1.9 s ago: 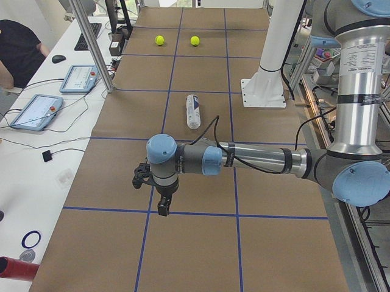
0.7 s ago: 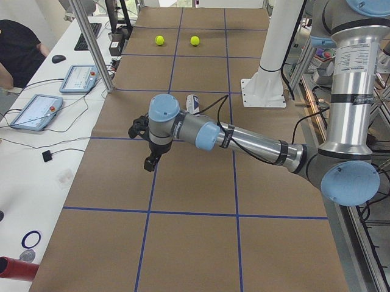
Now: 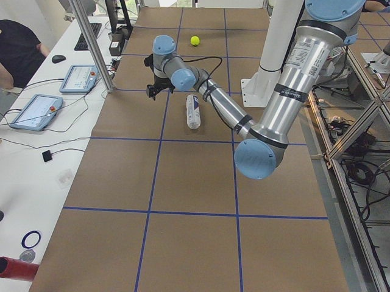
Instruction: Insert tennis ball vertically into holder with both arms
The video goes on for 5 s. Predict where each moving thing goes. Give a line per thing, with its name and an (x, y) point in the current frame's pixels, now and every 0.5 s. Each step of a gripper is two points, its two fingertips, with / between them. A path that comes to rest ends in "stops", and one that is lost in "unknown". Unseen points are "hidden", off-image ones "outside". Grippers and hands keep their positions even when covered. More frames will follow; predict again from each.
clear tennis ball can: (193, 111) (193, 111) (193, 111) (193, 111) (193, 111) (193, 111) (193, 111) (193, 111) (193, 111) (193, 110) (190, 98)
robot's left gripper: (155, 99)/(171, 93) (172, 80)/(187, 76) (180, 85)/(194, 85) (182, 92)/(196, 92) (181, 95)/(195, 96) (182, 95)/(196, 97) (185, 97)/(198, 98) (185, 98)/(198, 99) (185, 99)/(199, 100) (186, 100)/(198, 101) (182, 88)/(193, 90)

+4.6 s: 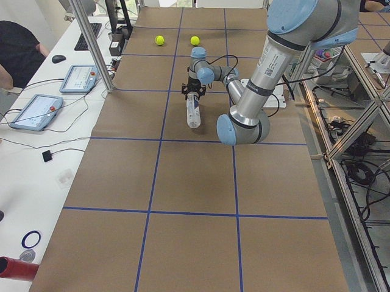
clear tennis ball can: (193, 110) (189, 94) (185, 78) (181, 65) (174, 73) (168, 80) (170, 81) (172, 82) (174, 83) stops
robot's left gripper: (187, 99)/(198, 100) (179, 84)/(190, 85) (171, 59)/(181, 58) (170, 47)/(180, 43) (163, 56)/(173, 50) (161, 73)/(170, 67) (165, 73)/(175, 67) (166, 72)/(176, 67) (168, 74)/(178, 69) (168, 74)/(178, 69) (168, 72)/(180, 66)

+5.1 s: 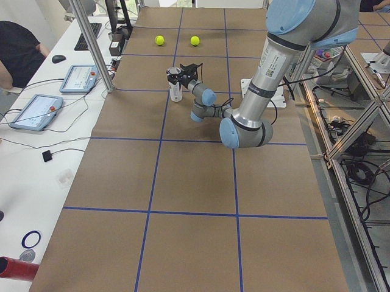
robot's left gripper: (167, 71)/(180, 66) (167, 63)/(179, 57) (161, 70)/(173, 63) (169, 93)/(180, 85) (174, 102)/(185, 93) stops
robot's right gripper: (193, 5)/(193, 1) (193, 5)/(192, 1) (192, 4)/(192, 1) (191, 5)/(192, 1) (189, 8)/(190, 4) (187, 25)/(188, 20) (190, 34)/(191, 29) (193, 39)/(193, 34) (194, 43)/(193, 37) stops

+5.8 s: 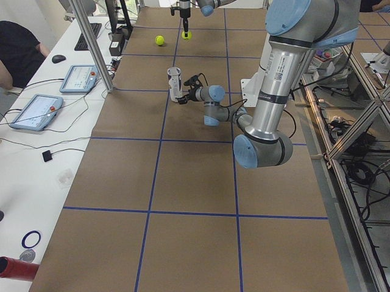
yellow tennis ball: (186, 35) (183, 34) (180, 33) (177, 33) (176, 33) (176, 33) (175, 35) (176, 40) (177, 45) (176, 50) (171, 55)
robot's left gripper: (178, 99)/(188, 92) (178, 93)/(188, 85) (176, 92)/(186, 85) (174, 92)/(183, 85) (173, 92)/(182, 85) (172, 93)/(182, 86) (172, 92)/(182, 86) (171, 91)/(180, 84) (170, 91)/(179, 84) stops
robot's right gripper: (186, 38)/(186, 35) (181, 36)/(181, 34) (178, 36)/(178, 33) (177, 35)/(177, 33) (176, 35)/(176, 33) (175, 36)/(175, 34) (174, 36)/(174, 35) (174, 39)/(175, 37) (175, 45)/(177, 44) (174, 52)/(176, 51) (168, 57)/(170, 55)

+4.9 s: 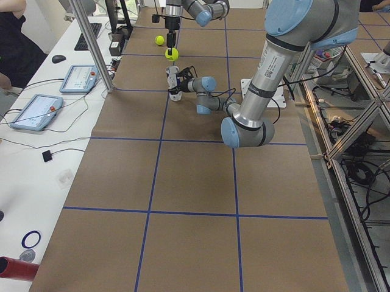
yellow tennis ball: (172, 54) (170, 57) (168, 59) (169, 62) (171, 66) (173, 82) (175, 92) (175, 96) stops
robot's right gripper: (169, 56)/(171, 54) (166, 60)/(168, 58) (165, 62)/(167, 59) (167, 65)/(169, 62) (168, 66)/(170, 63) (167, 64)/(170, 60) (162, 59)/(165, 55) (155, 53)/(158, 49) (150, 44)/(151, 39) (147, 38)/(147, 32) (144, 36)/(143, 29)

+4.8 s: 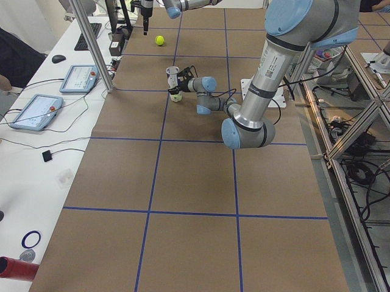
yellow tennis ball: (160, 40) (160, 40) (160, 40) (159, 40) (159, 40) (155, 36) (153, 36) (157, 43) (160, 51) (165, 57) (171, 62)
robot's right gripper: (145, 36)/(145, 29) (148, 37)/(146, 30) (155, 41)/(153, 33) (160, 45)/(157, 37) (161, 46)/(158, 38) (158, 41)/(156, 35) (148, 37)/(147, 32) (146, 47)/(147, 44) (156, 55)/(157, 52) (166, 62)/(167, 59) (170, 66)/(170, 62)

